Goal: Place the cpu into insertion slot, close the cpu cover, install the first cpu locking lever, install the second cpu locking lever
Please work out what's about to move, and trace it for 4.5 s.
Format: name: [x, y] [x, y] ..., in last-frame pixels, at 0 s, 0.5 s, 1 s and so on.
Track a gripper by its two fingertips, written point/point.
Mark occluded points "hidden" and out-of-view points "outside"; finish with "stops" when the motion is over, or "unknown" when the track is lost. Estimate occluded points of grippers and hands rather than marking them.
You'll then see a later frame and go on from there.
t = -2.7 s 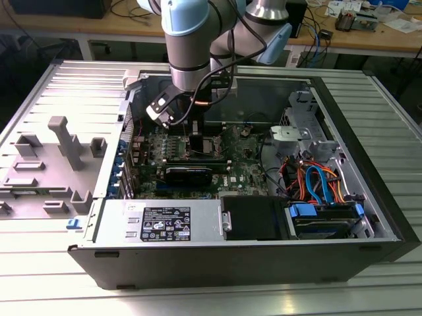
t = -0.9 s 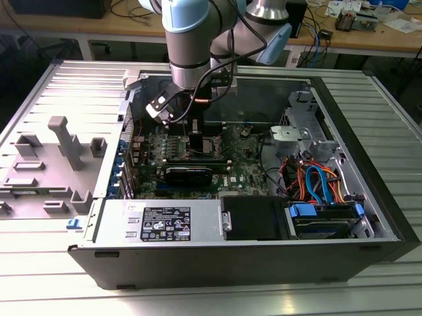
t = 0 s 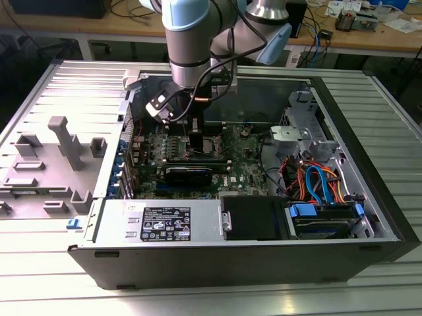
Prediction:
gripper: [199, 153]/[199, 139] [199, 152]/[199, 138] [199, 152]/[199, 138] [200, 149]/[200, 140] [201, 146]/[201, 142] stops

